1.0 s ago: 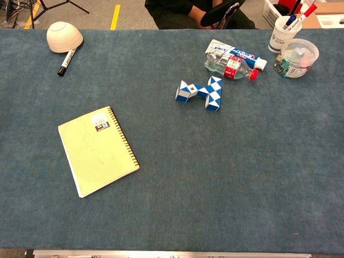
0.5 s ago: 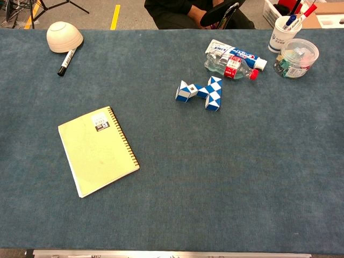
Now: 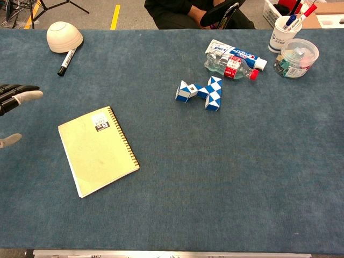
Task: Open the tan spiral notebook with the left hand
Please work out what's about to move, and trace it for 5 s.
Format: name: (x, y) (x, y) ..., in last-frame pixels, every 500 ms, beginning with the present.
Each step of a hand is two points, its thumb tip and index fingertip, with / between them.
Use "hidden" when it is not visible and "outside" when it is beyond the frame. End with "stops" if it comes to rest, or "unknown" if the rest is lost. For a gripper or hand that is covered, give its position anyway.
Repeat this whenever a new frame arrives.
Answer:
tan spiral notebook: (98, 151) (98, 151) (98, 151) (98, 151) (108, 149) (117, 146) (121, 144) (108, 142) (61, 140) (51, 143) (70, 127)
five-fingered robot hand: (21, 136)/(42, 94) (51, 152)/(76, 116) (61, 158)/(87, 124) (68, 158)/(96, 125) (77, 156)/(104, 123) (86, 146)/(110, 123) (92, 134)/(111, 132) (78, 126)/(97, 129) (37, 113)/(53, 117) (53, 110)/(62, 117) (84, 107)/(97, 110)

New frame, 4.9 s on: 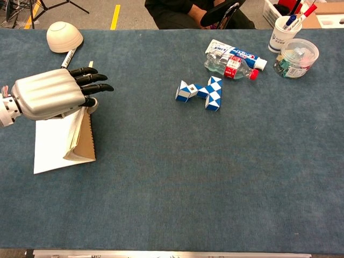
tan spiral notebook: (66, 128) (88, 124) (92, 129) stops
five-fingered robot hand: (81, 106)/(89, 112) (99, 108)/(130, 99) (103, 103)/(137, 89) (74, 92)/(105, 75) (77, 121)/(107, 106) (81, 141)/(111, 127) (84, 145)/(114, 131) (52, 140)/(83, 121) (66, 160)/(97, 144) (65, 147)/(96, 130) (30, 119)/(56, 93)

